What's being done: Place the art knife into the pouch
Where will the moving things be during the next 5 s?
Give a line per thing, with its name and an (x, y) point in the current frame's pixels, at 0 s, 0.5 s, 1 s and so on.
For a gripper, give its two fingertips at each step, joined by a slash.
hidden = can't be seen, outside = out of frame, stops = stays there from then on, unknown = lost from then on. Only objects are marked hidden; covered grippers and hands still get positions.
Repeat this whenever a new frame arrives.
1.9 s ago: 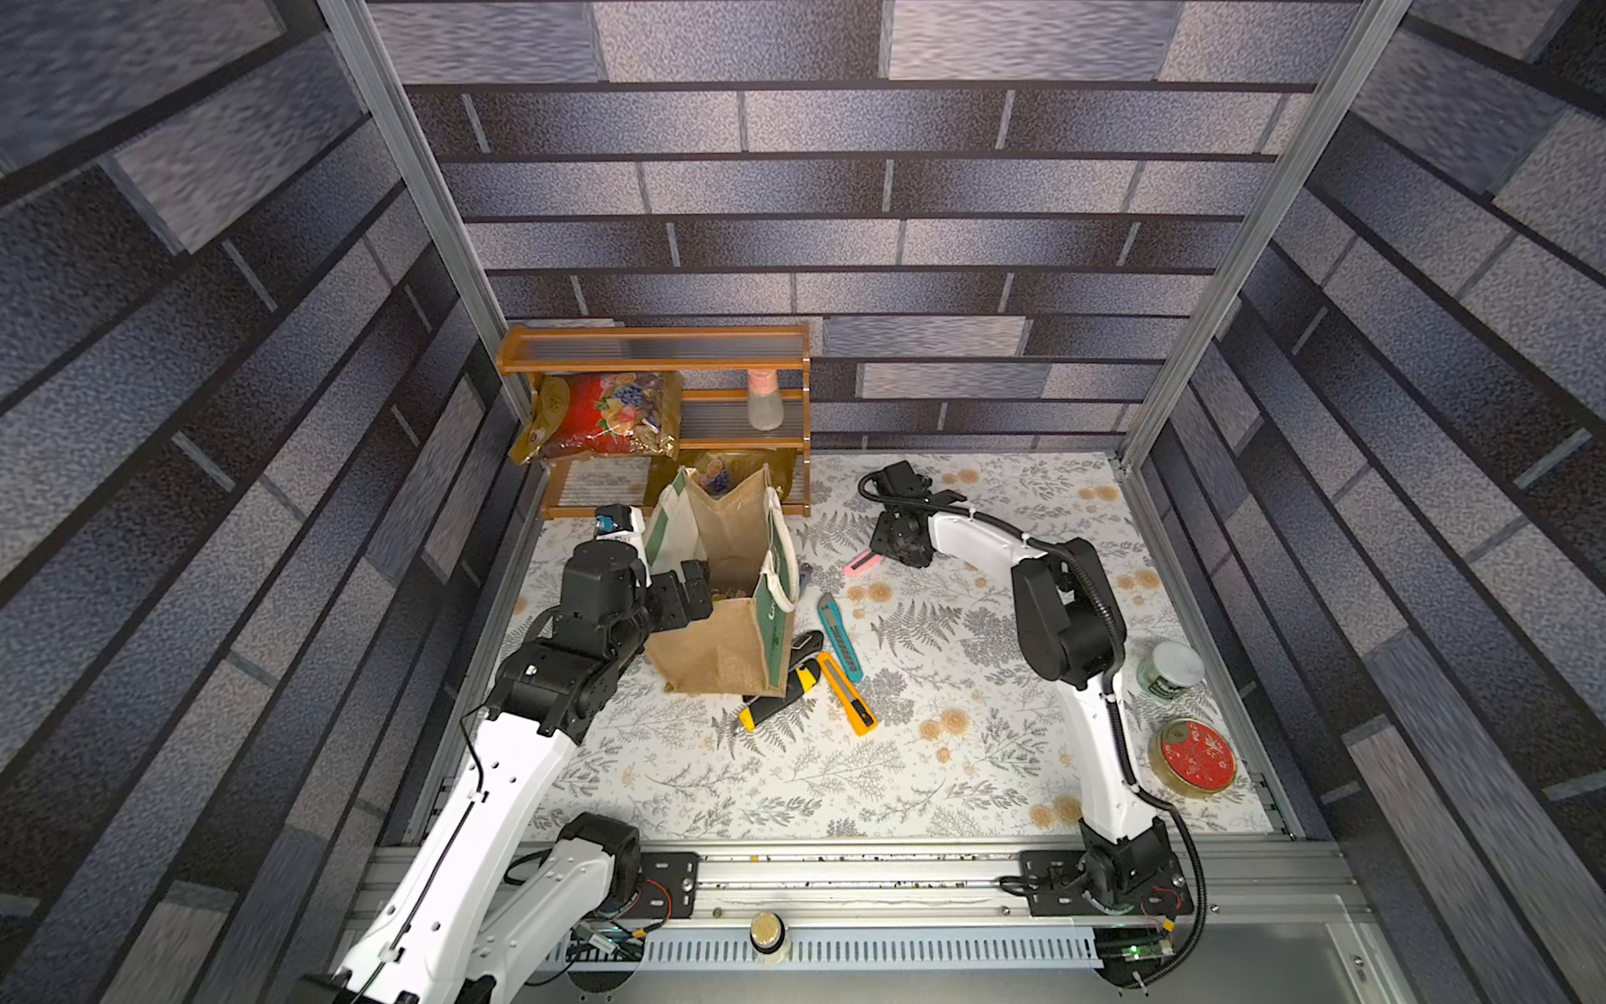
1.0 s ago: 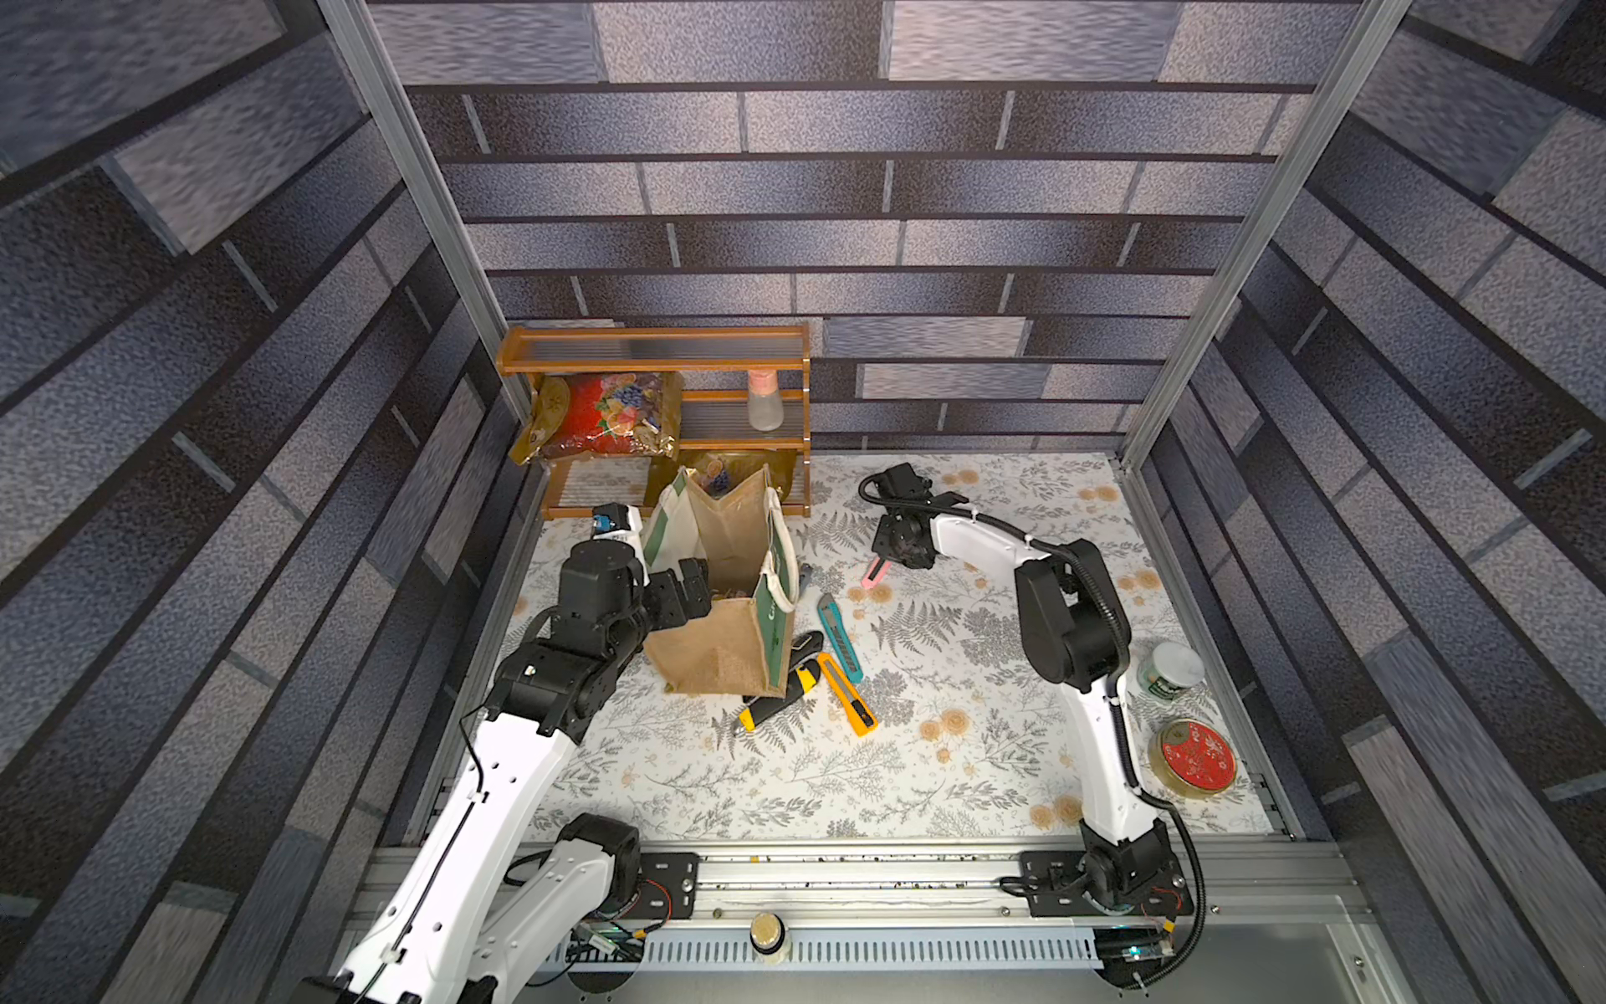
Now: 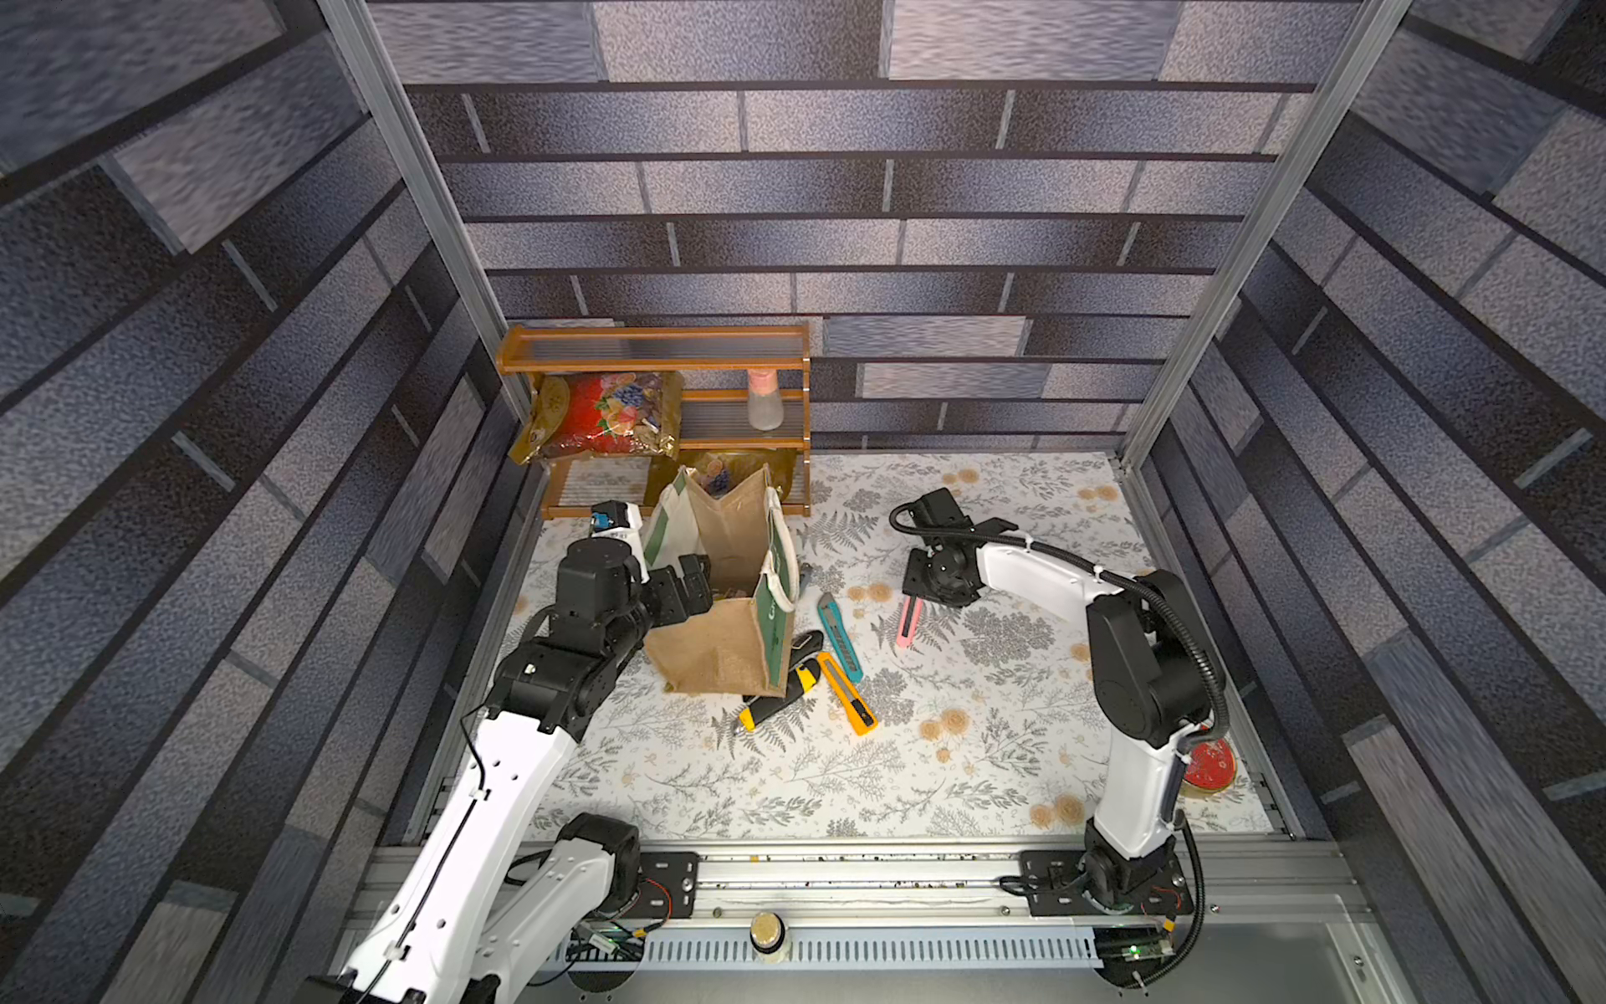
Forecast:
pink art knife: (911, 620) (909, 616) (917, 612) (922, 610) (926, 609) (922, 596) (861, 539) (789, 508) (733, 547) hidden hidden
robot's right gripper: (910, 586)/(937, 593) (910, 587)/(932, 593) (914, 580)/(933, 586) (921, 578)/(943, 583) (921, 580)/(940, 584) (915, 564)/(934, 569) (849, 503)/(869, 506) (765, 453)/(785, 455) (706, 505)/(741, 506) (759, 472)/(813, 467) (864, 514)/(916, 515)

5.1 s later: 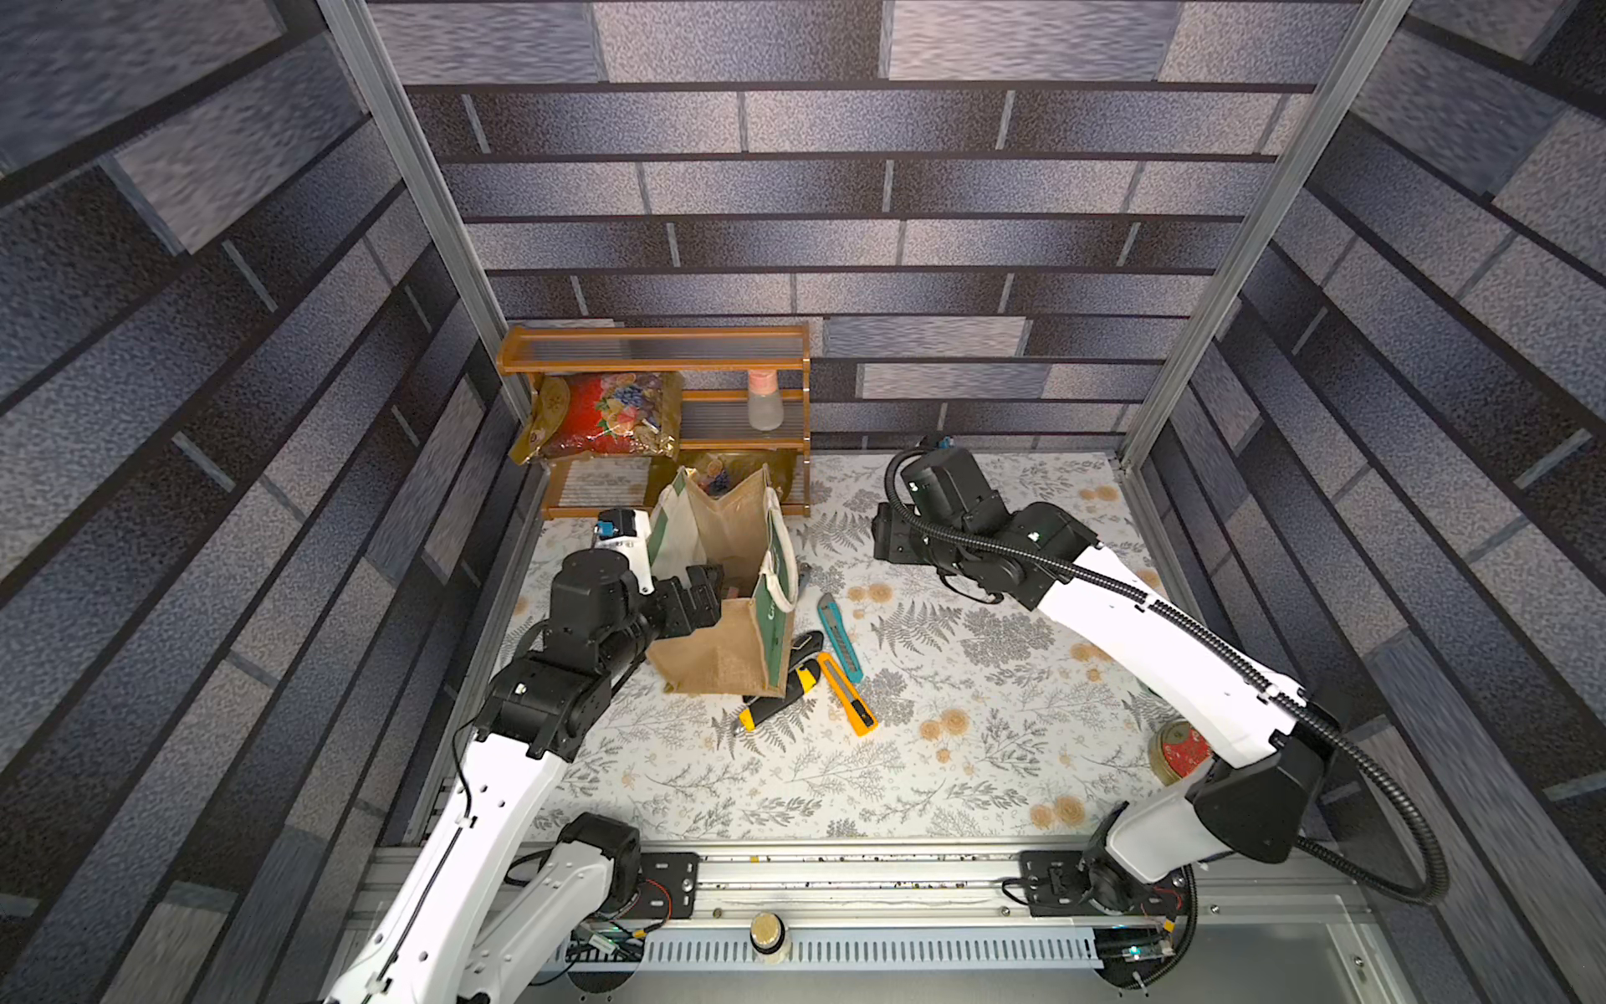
robot's right gripper: (875, 523)/(924, 526) (855, 591)/(892, 594) (830, 609)/(858, 611) (820, 611)/(846, 611) (824, 618)/(845, 616) (832, 619)/(851, 616) (843, 598)/(857, 598) (833, 608)/(863, 604) (838, 620)/(865, 615) stops

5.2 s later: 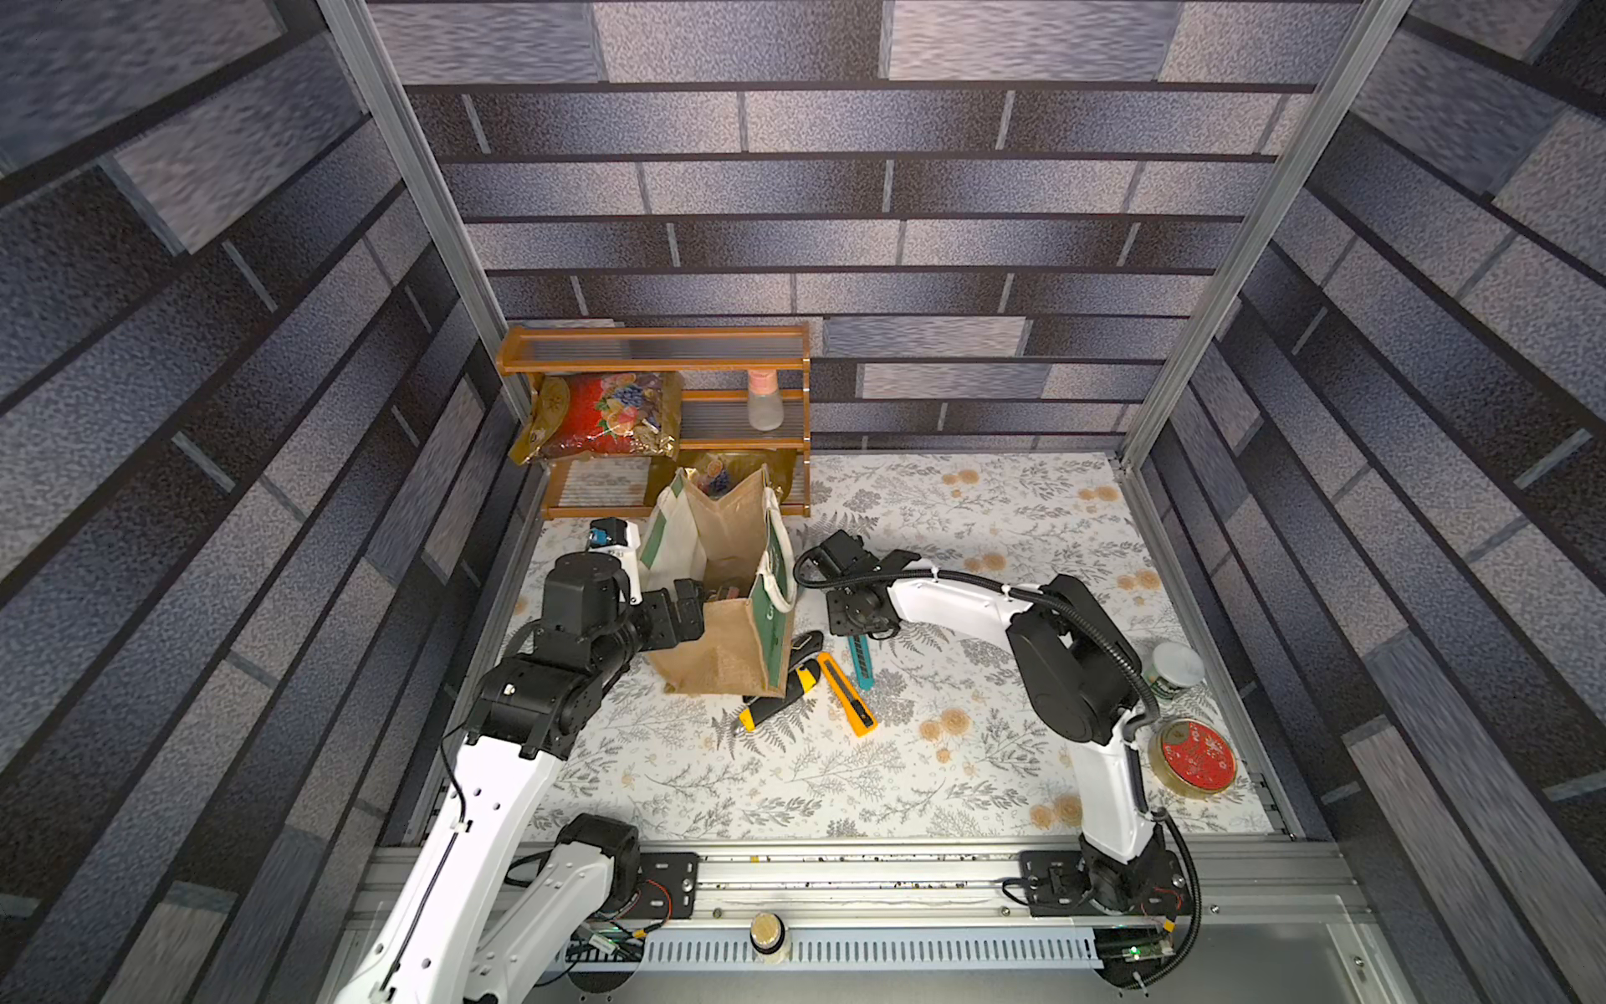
teal art knife: (858, 645) (845, 594) (823, 538) (775, 496) (741, 523) (735, 520) hidden hidden hidden hidden hidden
robot's left gripper: (634, 597)/(702, 588) (631, 598)/(699, 587) (622, 593)/(689, 578) (622, 592)/(688, 577) (625, 591)/(691, 577) (625, 591)/(691, 576) (627, 583)/(695, 572) (712, 583)/(784, 617) (756, 629)/(819, 661) (793, 658)/(849, 690) (792, 665)/(840, 692)
robot's right gripper: (844, 618)/(864, 616) (841, 579)/(862, 579) (811, 493)/(833, 493) (750, 450)/(771, 450) (716, 476)/(737, 475) (709, 483)/(733, 483) (712, 495)/(764, 488) (820, 509)/(879, 499) (937, 625)/(996, 621) (951, 674)/(1007, 669) (957, 676)/(1015, 672)

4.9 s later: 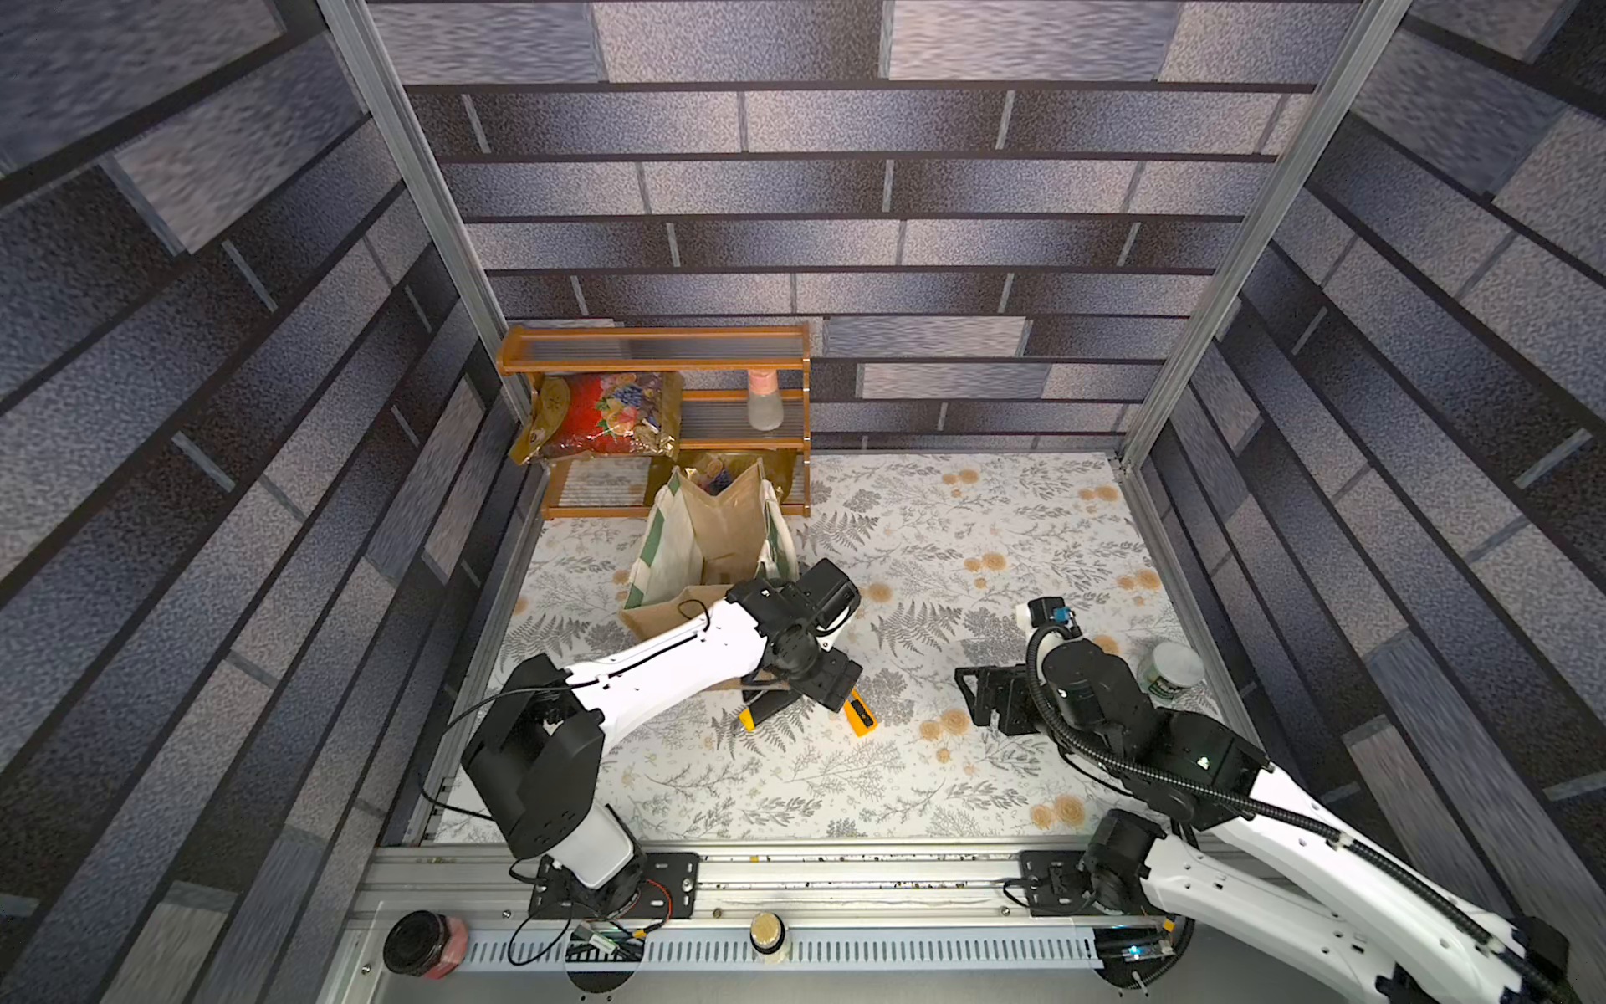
yellow and black art knife: (780, 695) (780, 695) (780, 695) (781, 697) (785, 702) (790, 701) (788, 686) (802, 636) (793, 572) (718, 507) (717, 502)
robot's left gripper: (795, 665)/(845, 694) (788, 681)/(830, 710) (791, 676)/(832, 707) (785, 672)/(823, 699) (791, 683)/(819, 700) (794, 680)/(816, 694) (789, 658)/(811, 669) (806, 604)/(830, 614) (792, 536)/(818, 543) (710, 468)/(738, 469) (706, 449)/(734, 449)
robot's right gripper: (956, 674)/(1013, 670) (960, 677)/(1017, 674) (960, 680)/(1019, 677) (961, 680)/(1021, 677) (963, 678)/(1023, 676) (950, 680)/(1010, 679) (915, 676)/(970, 680) (905, 672)/(960, 674) (895, 665)/(948, 665) (879, 663)/(931, 659) (869, 668)/(919, 664)

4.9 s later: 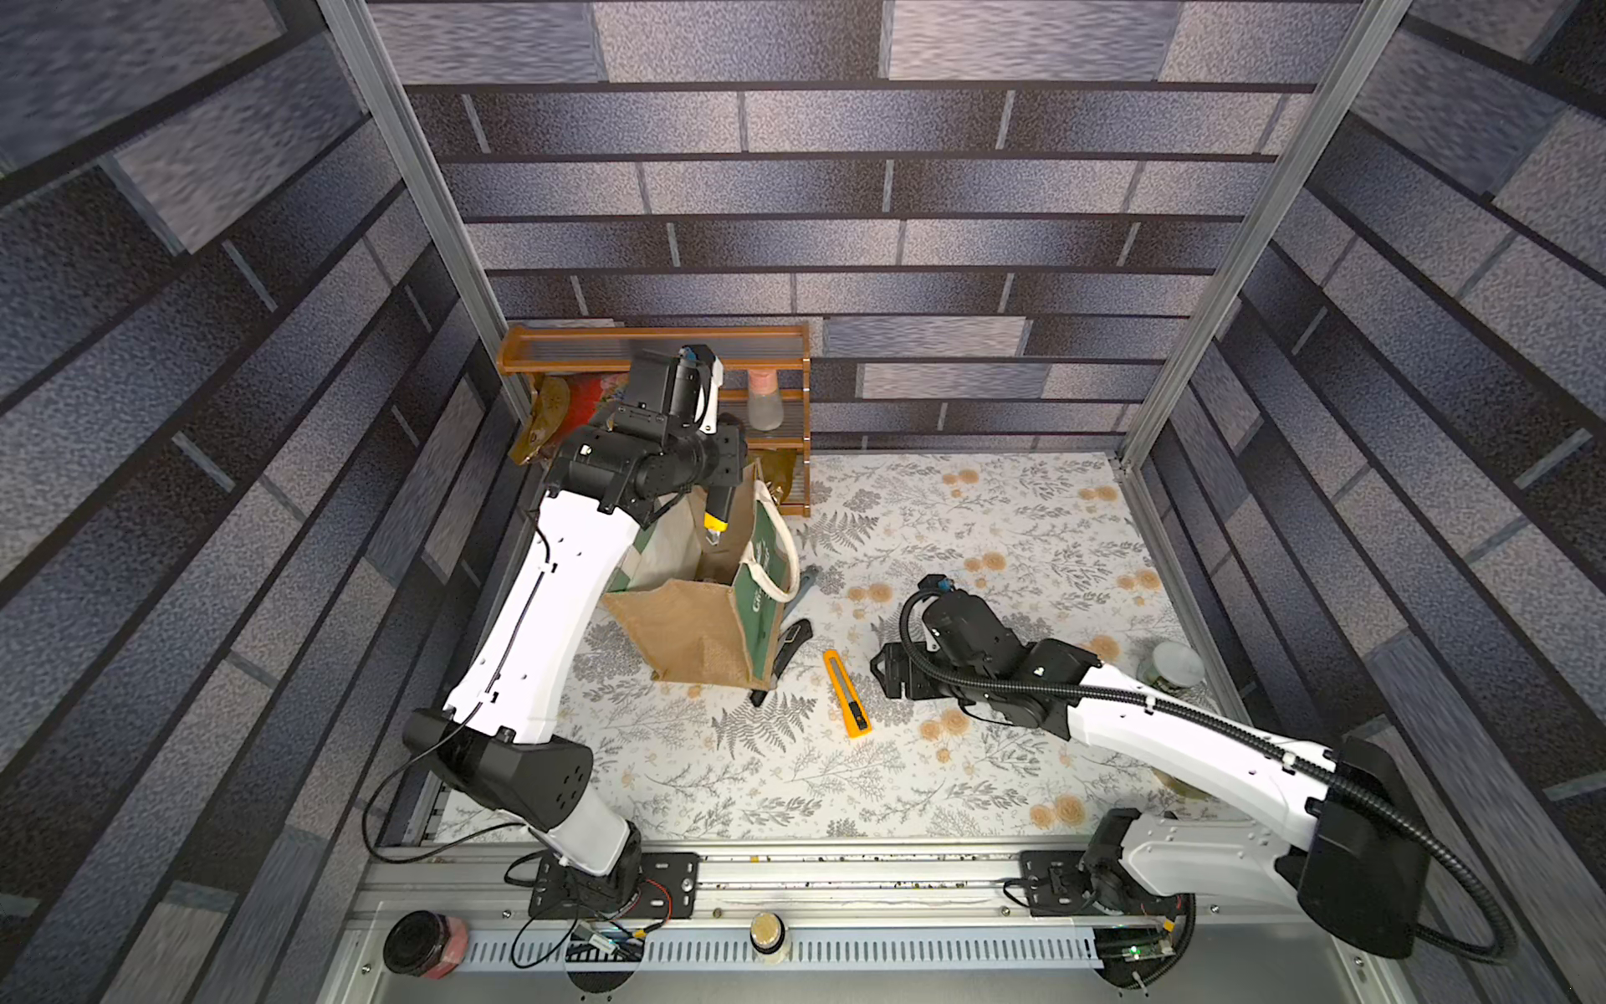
yellow and black art knife: (723, 492) (703, 525) hidden hidden hidden hidden hidden hidden hidden hidden hidden
orange art knife: (848, 693) (848, 693) (848, 693) (848, 693) (848, 693) (848, 693) hidden hidden hidden (805, 582) (728, 513)
robot's left gripper: (713, 449)/(742, 450) (696, 524)/(724, 525) (672, 546)/(737, 544) (661, 535)/(731, 531) (648, 548)/(719, 541) (647, 566)/(717, 558) (652, 570)/(721, 562) (654, 569)/(723, 561) (654, 569)/(723, 561) (625, 565)/(698, 558) (602, 577)/(674, 563)
robot's right gripper: (871, 667)/(921, 663) (861, 667)/(910, 664) (852, 681)/(901, 678) (844, 709)/(884, 702) (833, 713)/(869, 703) (837, 718)/(868, 708) (841, 727)/(868, 717) (843, 726)/(864, 719) (838, 704)/(860, 698) (808, 627)/(831, 620) (729, 553)/(753, 541)

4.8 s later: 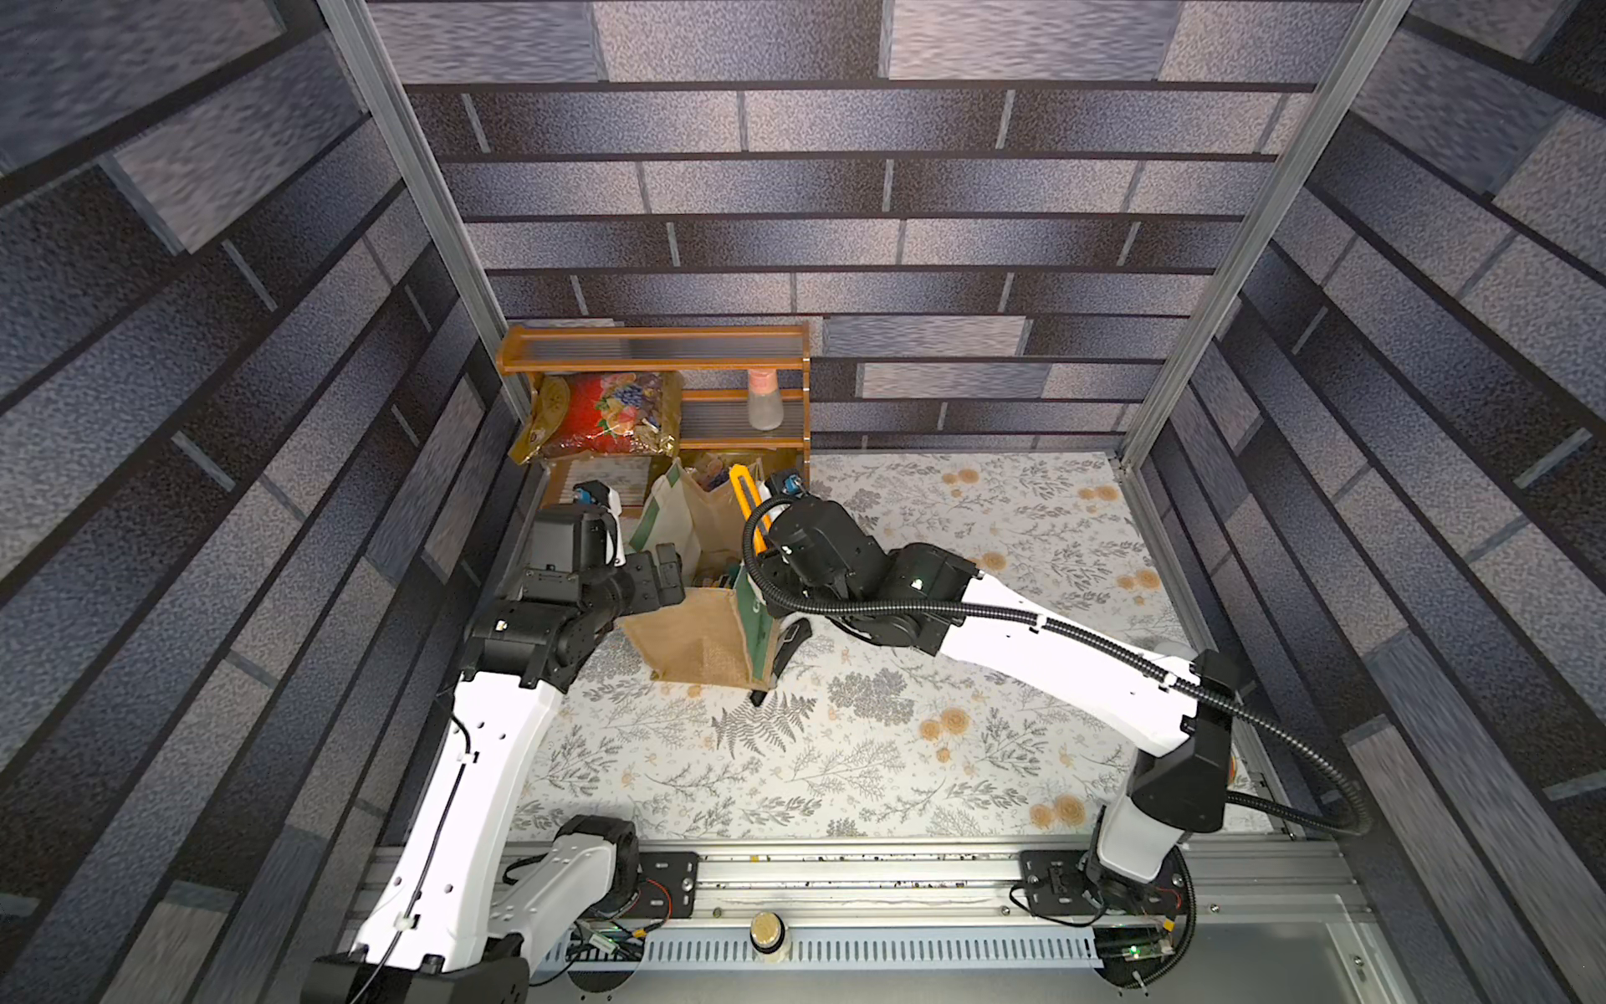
orange art knife: (753, 512) (678, 515) hidden hidden hidden hidden hidden hidden hidden hidden hidden
brown and green tote pouch: (703, 577) (703, 577) (702, 577) (695, 578) (683, 582) (645, 590) stops
robot's left gripper: (608, 575)/(679, 562) (588, 579)/(659, 560) (583, 581)/(650, 559) (610, 567)/(643, 559) (587, 576)/(614, 569) (535, 584)/(567, 573) (624, 516)/(686, 521) (753, 547)/(801, 562) (774, 607)/(814, 619) (773, 642)/(808, 654) (774, 646)/(798, 654)
robot's right gripper: (755, 565)/(780, 555) (680, 554)/(712, 537) (689, 558)/(747, 522) (746, 558)/(805, 525) (802, 566)/(861, 542) (821, 583)/(879, 563) (829, 609)/(885, 591) (890, 655)/(944, 636) (922, 676)/(973, 660) stops

